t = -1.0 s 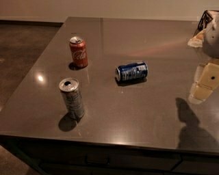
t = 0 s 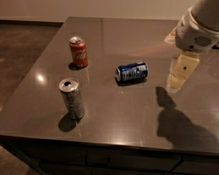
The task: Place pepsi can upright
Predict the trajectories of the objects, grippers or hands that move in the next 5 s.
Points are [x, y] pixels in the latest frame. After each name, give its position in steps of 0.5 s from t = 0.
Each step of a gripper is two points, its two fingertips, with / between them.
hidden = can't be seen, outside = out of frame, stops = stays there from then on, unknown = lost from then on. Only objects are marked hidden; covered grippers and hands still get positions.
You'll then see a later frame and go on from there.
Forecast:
blue pepsi can: [132, 72] [132, 72] [132, 72] [132, 72] [132, 72] [132, 71] [133, 70] [133, 64] [133, 59] [133, 57] [131, 56]
robot gripper: [172, 91]/[166, 41] [153, 86]/[147, 42] [141, 84]/[131, 44] [138, 86]/[125, 49] [134, 84]/[125, 57] [131, 81]/[126, 64] [131, 78]/[126, 63] [129, 71]/[126, 58] [128, 64]/[127, 51] [126, 60]/[128, 48] [124, 57]/[128, 47]

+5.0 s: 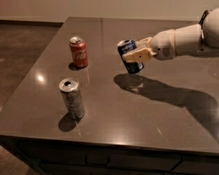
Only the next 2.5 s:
blue pepsi can: [131, 56] [131, 56] [130, 57] [128, 59] [128, 60] [127, 60]
robot gripper: [124, 57]/[128, 47] [124, 57]/[129, 47] [124, 59]/[129, 49] [123, 61]/[128, 50] [122, 62]/[127, 51] [121, 62]/[127, 51]

